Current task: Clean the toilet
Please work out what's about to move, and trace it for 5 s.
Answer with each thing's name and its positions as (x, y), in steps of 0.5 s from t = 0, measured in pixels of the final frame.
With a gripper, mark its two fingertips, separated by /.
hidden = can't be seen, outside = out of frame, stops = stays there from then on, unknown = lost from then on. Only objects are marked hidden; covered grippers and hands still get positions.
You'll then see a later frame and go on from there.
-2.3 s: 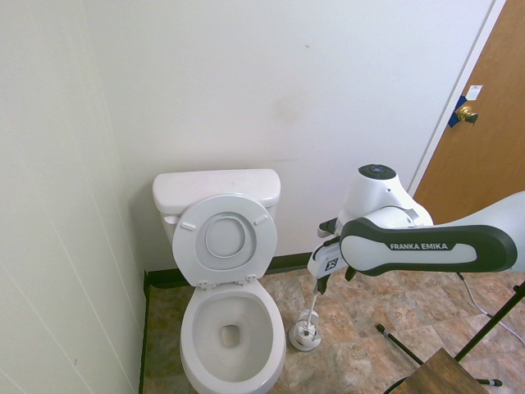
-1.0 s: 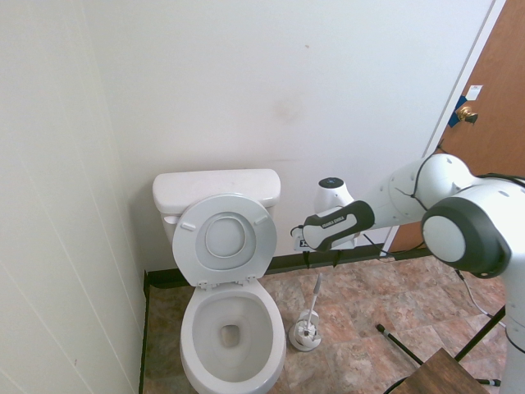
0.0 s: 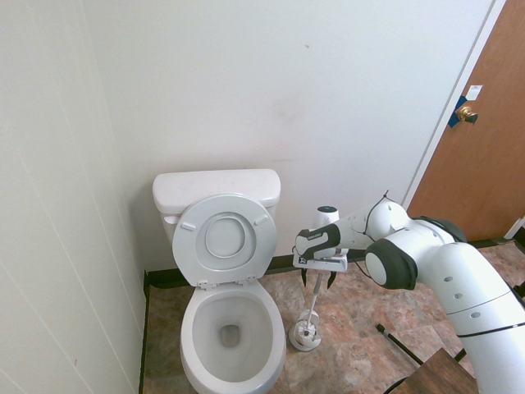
white toilet brush: (311, 312) (311, 312) (311, 312) (310, 311) (308, 308) (316, 303) (323, 295) (306, 284) (281, 289) (248, 312) (222, 304)
robot gripper: (305, 286)/(327, 289) (307, 287)/(325, 289) (309, 288)/(323, 289) (310, 288)/(320, 288) (309, 286)/(315, 286) (318, 279)/(323, 280) (327, 271)/(332, 272) (313, 263)/(318, 265) (291, 269)/(295, 271) (256, 288)/(260, 290) (226, 282)/(230, 283)

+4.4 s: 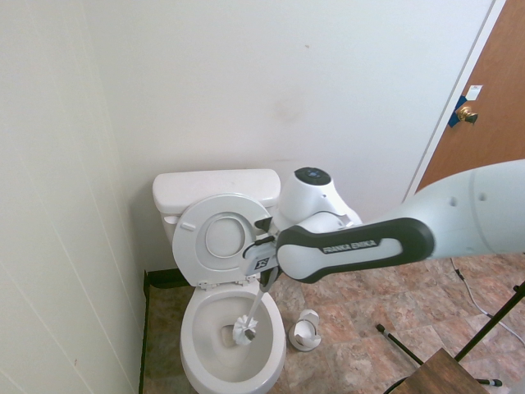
white toilet brush: (253, 314) (227, 306) (218, 308) (219, 315) (231, 320) (243, 326) (241, 324) (233, 319) (224, 314) (237, 308) (260, 296)
robot gripper: (262, 289)/(267, 291) (232, 283)/(236, 285) (220, 285)/(224, 286) (218, 291)/(222, 291) (233, 300)/(238, 300) (248, 309)/(253, 309) (245, 306)/(250, 306) (234, 297)/(239, 297) (222, 287)/(228, 287) (236, 280)/(242, 281) (262, 268)/(269, 269)

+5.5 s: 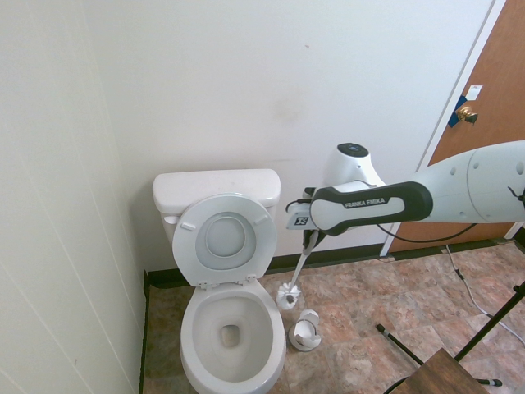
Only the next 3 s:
white toilet brush: (297, 277) (309, 284) (322, 291) (320, 299) (319, 306) (317, 311) (313, 312)
robot gripper: (304, 249)/(311, 250) (316, 257)/(323, 258) (328, 265)/(336, 266) (327, 273)/(334, 274) (325, 281)/(332, 283) (322, 287)/(329, 288) (318, 288)/(324, 289)

